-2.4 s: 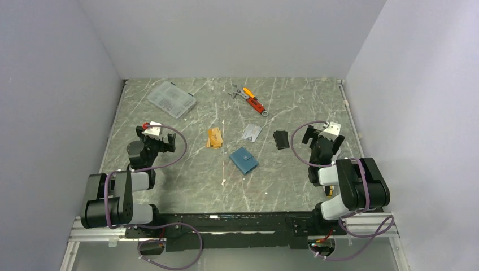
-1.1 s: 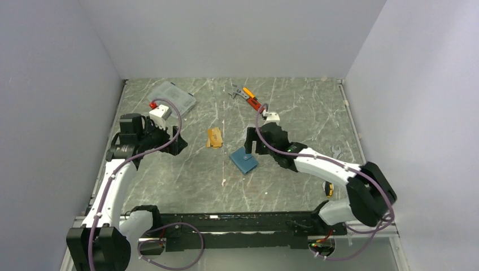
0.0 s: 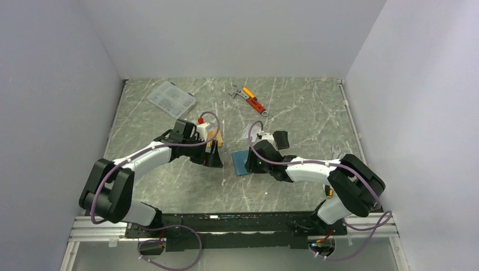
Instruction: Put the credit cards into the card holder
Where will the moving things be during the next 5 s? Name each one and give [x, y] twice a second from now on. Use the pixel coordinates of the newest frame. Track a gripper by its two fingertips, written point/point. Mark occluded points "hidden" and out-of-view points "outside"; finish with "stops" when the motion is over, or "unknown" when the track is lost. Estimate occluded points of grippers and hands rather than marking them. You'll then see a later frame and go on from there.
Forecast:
blue card holder: [242, 162] [238, 163] [237, 161] [239, 162] [238, 159] [234, 156] [234, 155] [234, 154] [235, 155] [234, 158] [234, 166]
robot's left gripper: [208, 162]/[222, 165] [222, 161]/[234, 164] [229, 158]/[239, 160] [234, 158]/[234, 158] [236, 153]/[236, 153] [233, 152]/[233, 152] [232, 153]/[232, 153] [233, 149]/[233, 149] [232, 149]/[232, 149] [230, 154]/[230, 154] [227, 161]/[227, 161]
robot's right gripper: [246, 166]/[253, 166] [246, 167]/[246, 167] [244, 167]/[244, 167] [244, 166]/[245, 166] [245, 154]/[258, 151] [236, 158]/[249, 152] [236, 155]/[243, 151] [240, 148]/[240, 148] [245, 144]/[245, 144] [249, 143]/[263, 141] [245, 155]/[264, 154]

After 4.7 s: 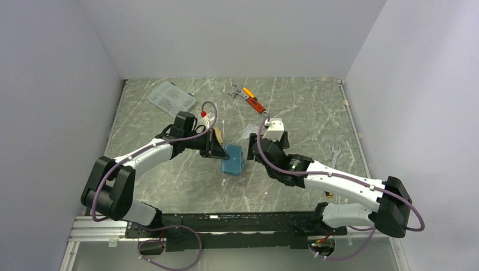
blue card holder: [233, 160] [234, 170] [235, 174] [236, 176] [238, 177] stops
robot's left gripper: [228, 157]/[228, 157] [230, 166]/[230, 166] [231, 171]/[231, 171] [224, 174]/[234, 174] [223, 163]/[235, 167] [217, 143]/[231, 148] [198, 132]/[212, 134] [205, 132]/[215, 133] [208, 130]/[216, 130] stops
robot's right gripper: [250, 145]/[268, 145] [239, 159]/[258, 158] [241, 172]/[256, 170] [243, 174]/[253, 173] [253, 175]/[253, 175] [253, 172]/[265, 172] [231, 126]/[241, 126] [223, 134]/[230, 135] [221, 134]/[226, 135] stops

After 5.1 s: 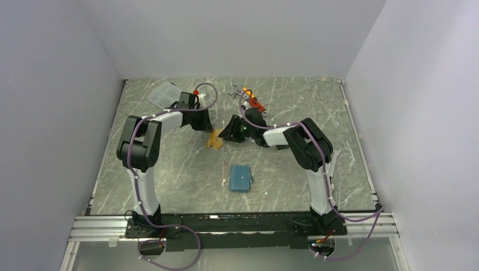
robot's left gripper: [211, 130]/[213, 130] [211, 131]/[212, 131] [212, 133]/[213, 133] [207, 139]/[212, 139] [202, 139]/[208, 143] [200, 141]/[204, 145] [201, 143]/[205, 147] stops
robot's right gripper: [219, 136]/[224, 139] [219, 139]/[223, 141] [218, 142]/[221, 144] [217, 141]/[221, 144] [219, 140]/[222, 142] [222, 141]/[226, 143] [222, 141]/[226, 144] [222, 143]/[226, 145] [223, 146]/[226, 148] [222, 146]/[225, 148] [219, 144]/[222, 147]

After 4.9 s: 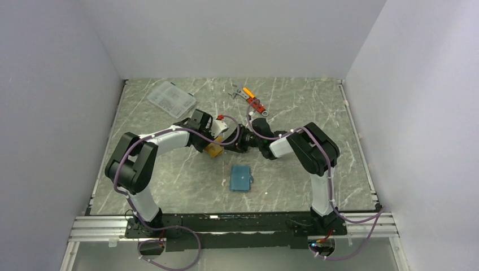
orange credit card: [215, 147] [214, 148] [214, 149] [213, 150] [213, 151] [215, 152] [218, 154] [221, 156] [223, 158] [226, 159] [229, 161]
robot's left gripper: [203, 145]/[205, 147] [203, 146]/[204, 147] [203, 146]/[204, 147] [204, 147]/[204, 148] [204, 147]/[205, 148] [205, 148]/[205, 148] [197, 138]/[199, 140] [197, 120]/[208, 131] [208, 126]/[210, 131] stops
robot's right gripper: [220, 145]/[224, 147] [216, 146]/[219, 148] [221, 142]/[224, 145] [216, 147]/[219, 149] [215, 148]/[218, 150] [210, 151]/[212, 152] [214, 151]/[214, 151] [216, 129]/[216, 129] [218, 131]/[218, 131] [211, 131]/[211, 131] [206, 132]/[206, 132]

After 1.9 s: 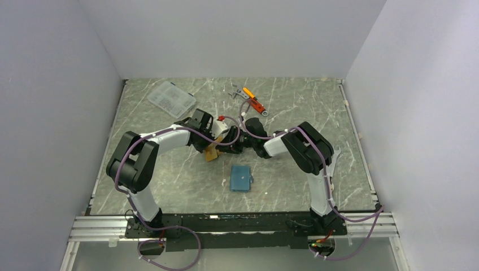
orange credit card: [213, 150] [215, 152] [218, 154] [221, 156] [223, 158] [226, 159] [228, 161] [231, 163] [234, 165] [236, 166] [239, 168]
robot's left gripper: [204, 147]/[205, 148] [204, 147]/[205, 148] [199, 142]/[200, 143] [195, 119]/[207, 131] [208, 126]/[210, 131] [210, 128]/[209, 131] [208, 129]/[208, 129] stops
robot's right gripper: [216, 148]/[219, 150] [210, 151]/[212, 152] [213, 152]/[214, 152] [216, 131]/[216, 131] [218, 131]/[218, 131] [211, 131]/[211, 131] [207, 132]/[207, 132] [204, 134]/[204, 134] [199, 142]/[199, 142] [209, 140]/[209, 140] [209, 141]/[209, 140]

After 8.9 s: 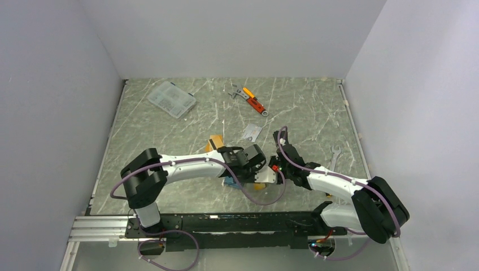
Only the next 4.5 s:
robot's left gripper: [243, 172]/[243, 178] [223, 159]/[223, 163] [217, 151]/[221, 163] [213, 155]/[220, 167] [220, 169]/[223, 172] [222, 171]/[222, 171] stops
robot's right gripper: [262, 179]/[262, 179] [262, 179]/[262, 179] [262, 179]/[262, 179] [262, 179]/[262, 179] [262, 178]/[262, 178] [262, 177]/[262, 177] [254, 183]/[254, 183] [252, 184]/[252, 184] [253, 186]/[253, 186] [253, 188]/[254, 188]

